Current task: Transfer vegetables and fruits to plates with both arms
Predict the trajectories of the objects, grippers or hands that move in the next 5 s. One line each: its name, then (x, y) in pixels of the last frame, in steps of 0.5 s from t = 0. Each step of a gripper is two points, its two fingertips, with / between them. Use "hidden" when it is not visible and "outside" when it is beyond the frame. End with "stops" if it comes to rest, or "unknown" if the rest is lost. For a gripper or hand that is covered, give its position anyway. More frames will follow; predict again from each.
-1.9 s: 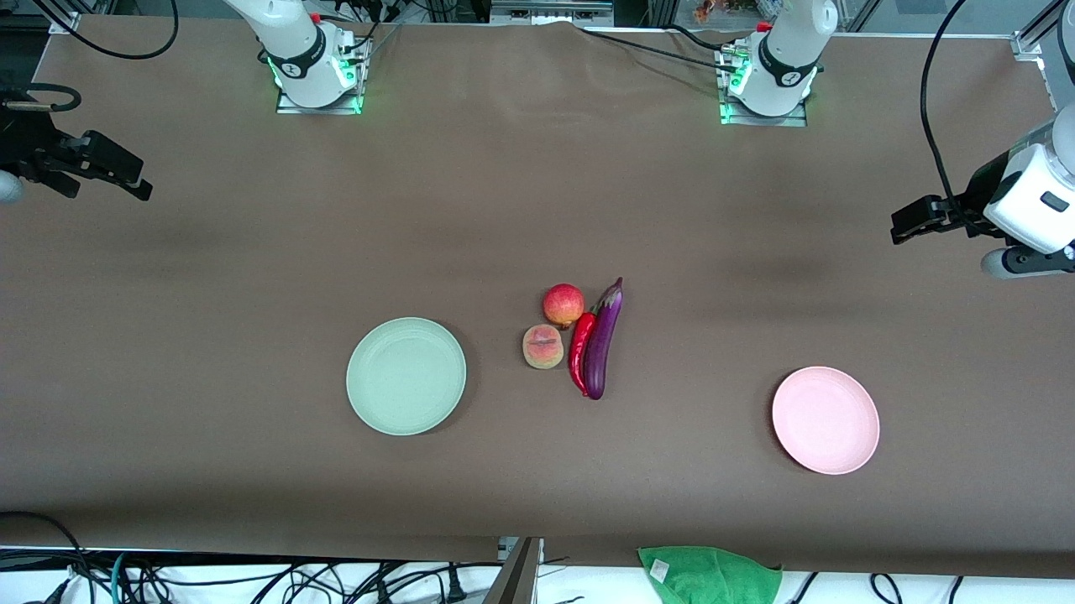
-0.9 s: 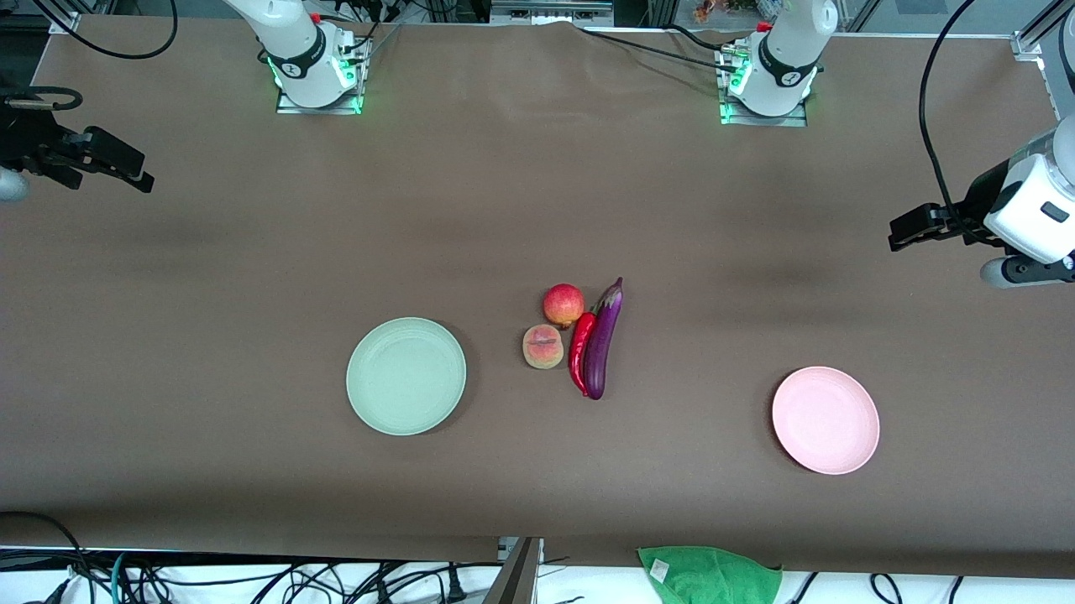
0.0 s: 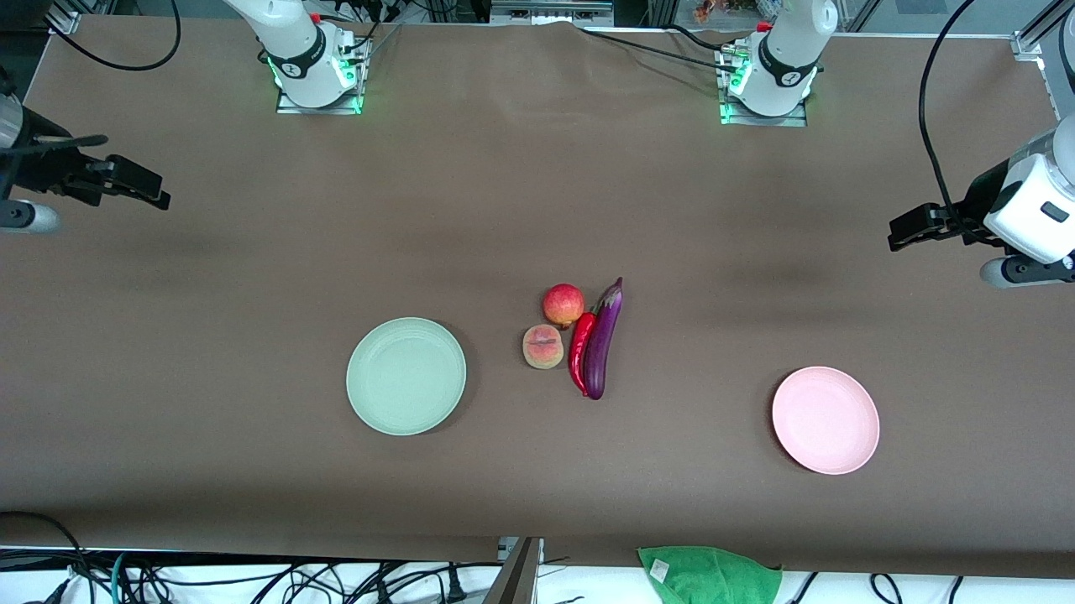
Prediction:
purple eggplant: (603, 339) (603, 339) (603, 339) (603, 339) (603, 339) (603, 339) (603, 339) (604, 339) (610, 342) (658, 355) (752, 377)
robot's left gripper: (891, 244)/(959, 237) (892, 244)/(959, 237) (880, 245)/(947, 239) (767, 261)/(828, 268) (644, 326)/(697, 336) (593, 347)/(639, 354) (581, 342)/(625, 350) (581, 345)/(622, 353) (592, 349)/(610, 353) (614, 367)/(633, 369) (723, 385)/(743, 389)
robot's right gripper: (102, 200)/(165, 203) (126, 215)/(186, 218) (142, 222)/(202, 223) (140, 221)/(200, 223) (138, 221)/(199, 223) (137, 221)/(198, 223) (136, 221)/(196, 223) (136, 221)/(196, 224) (152, 230)/(210, 232) (188, 235)/(244, 237) (266, 255)/(317, 264)

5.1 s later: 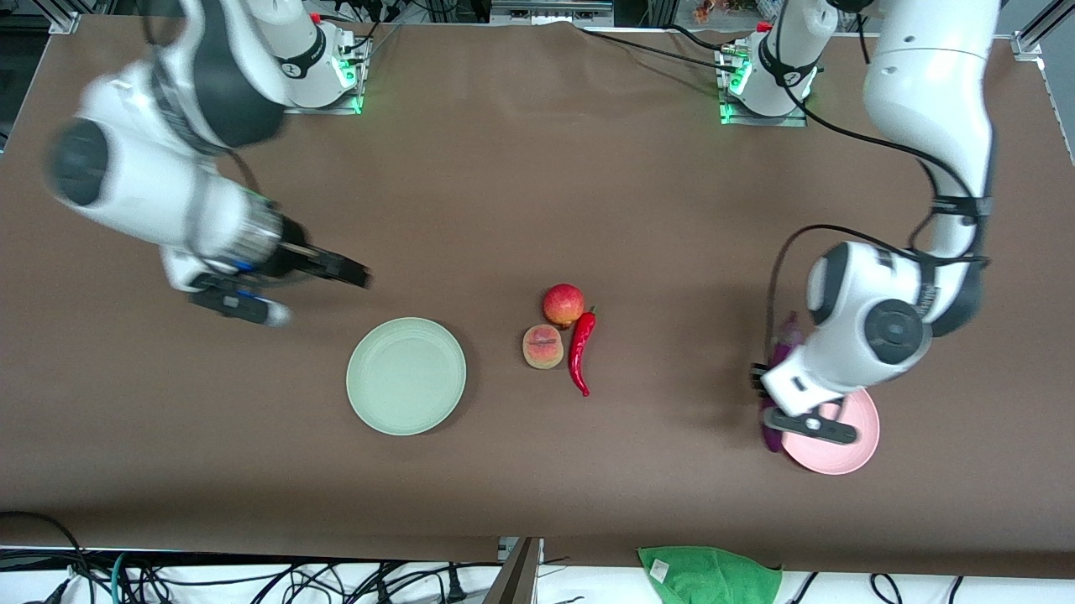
purple eggplant: (779, 384) (824, 386) (827, 385) (825, 385) stops
red chili pepper: (580, 351) (580, 351) (580, 351) (580, 351) (580, 351) (580, 351) (580, 351) (580, 351) (591, 357) (606, 366) (651, 379)
red pomegranate: (563, 304) (563, 304) (561, 308) (541, 314) (515, 321) (489, 327) (388, 352) (367, 374) stops
pink-yellow peach: (543, 346) (543, 346) (543, 346) (535, 345) (526, 345) (517, 344) (522, 315) (527, 334) (530, 340) stops
robot's left gripper: (765, 392)/(786, 397) (816, 395)/(836, 399) (813, 395)/(832, 398) (805, 399)/(838, 403) (797, 398)/(843, 403) (745, 397)/(788, 396) (648, 370)/(690, 367) (570, 337)/(613, 338) (557, 328)/(599, 333) (571, 334)/(589, 336) (658, 368)/(672, 371)
robot's right gripper: (325, 270)/(373, 284) (517, 299)/(557, 321) (533, 304)/(574, 320) (539, 296)/(579, 311) (535, 307)/(570, 320) (472, 316)/(510, 332) (363, 355)/(405, 363) (381, 353)/(426, 367) (462, 340)/(497, 367) (495, 347)/(522, 379) (523, 330)/(543, 365)

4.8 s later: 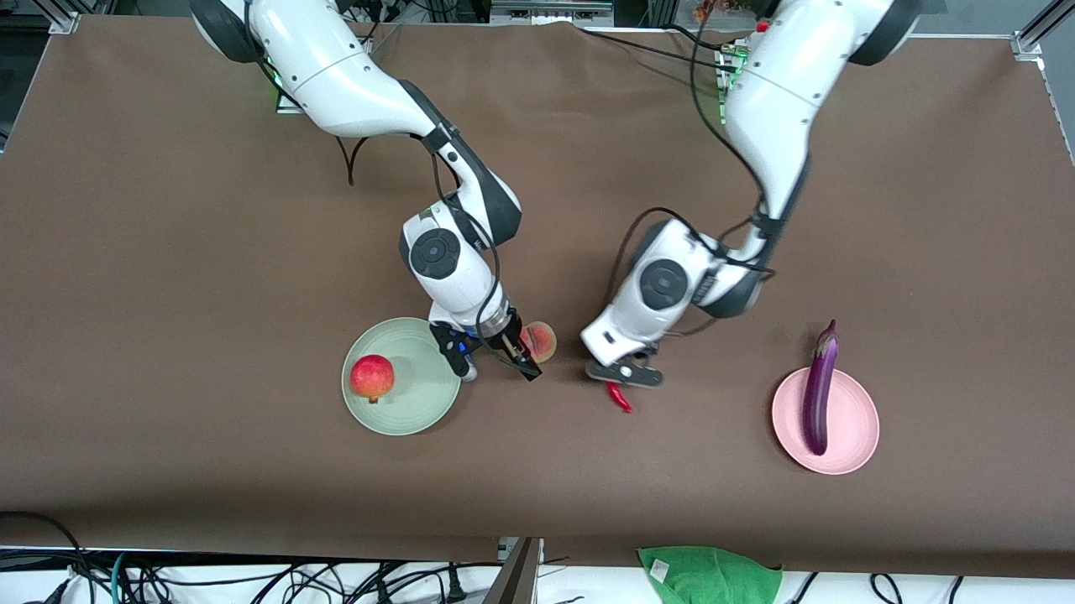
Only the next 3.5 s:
red chili pepper: (615, 371) (697, 389) (779, 408) (800, 419) stops
pink-yellow peach: (536, 342) (523, 351) (510, 359) (457, 354) (423, 357) (433, 376) (437, 383) (437, 384)
robot's left gripper: (603, 352)/(618, 355) (719, 380)/(735, 385) (797, 390)/(813, 395) (788, 384)/(824, 396) (811, 393)/(862, 405) (899, 353)/(962, 365) (944, 289)/(1012, 298) (924, 233)/(993, 238)
robot's right gripper: (513, 339)/(536, 373) (527, 327)/(547, 360) (511, 345)/(526, 378) (422, 346)/(450, 375) (401, 334)/(435, 362) (365, 328)/(406, 356) (248, 264)/(305, 279) (146, 206)/(206, 208)

